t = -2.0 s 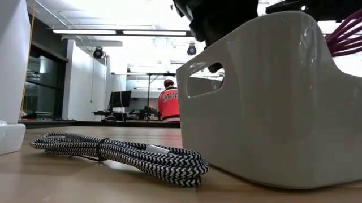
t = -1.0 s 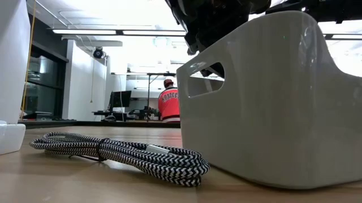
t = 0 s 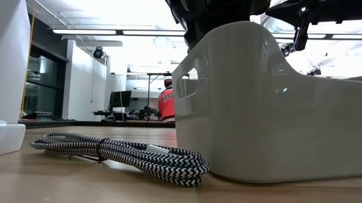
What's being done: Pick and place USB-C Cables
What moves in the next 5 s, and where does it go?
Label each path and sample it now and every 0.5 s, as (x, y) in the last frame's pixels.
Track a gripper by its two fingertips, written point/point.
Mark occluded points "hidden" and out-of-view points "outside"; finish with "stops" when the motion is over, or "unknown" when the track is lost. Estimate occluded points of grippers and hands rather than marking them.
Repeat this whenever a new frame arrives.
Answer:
robot's left gripper: (253, 79)/(262, 63) (252, 70)/(261, 53) outside outside outside outside outside outside outside stops
robot's right gripper: (266, 12)/(266, 12) (266, 12)/(266, 12) (267, 9)/(267, 9) (267, 9)/(267, 9) (269, 2)/(269, 2) outside stops

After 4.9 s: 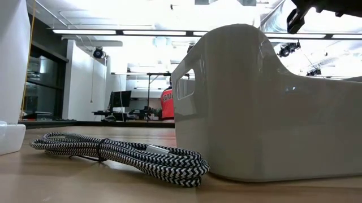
robot's right gripper: outside outside outside outside outside outside outside/(267, 9) outside/(268, 5) outside outside outside

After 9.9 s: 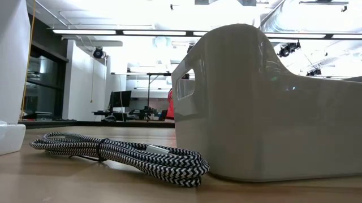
robot's right gripper: outside outside outside outside outside outside outside outside (293, 81)/(293, 81) (295, 113)/(294, 113) (293, 112)/(290, 112)

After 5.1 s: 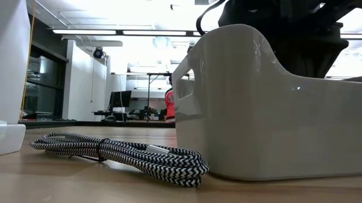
robot's right gripper: (293, 111)/(286, 112) (325, 101)/(293, 111) outside/(276, 17) outside/(269, 7) outside outside outside outside stops

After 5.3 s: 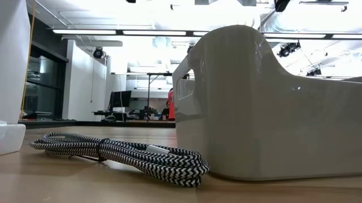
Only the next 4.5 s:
robot's left gripper: outside outside outside (142, 18)/outside (137, 53)/(115, 16) (126, 96)/(92, 78) (124, 127)/(90, 132) (121, 130)/(98, 134) (111, 133)/(109, 133) (103, 128)/(103, 128)

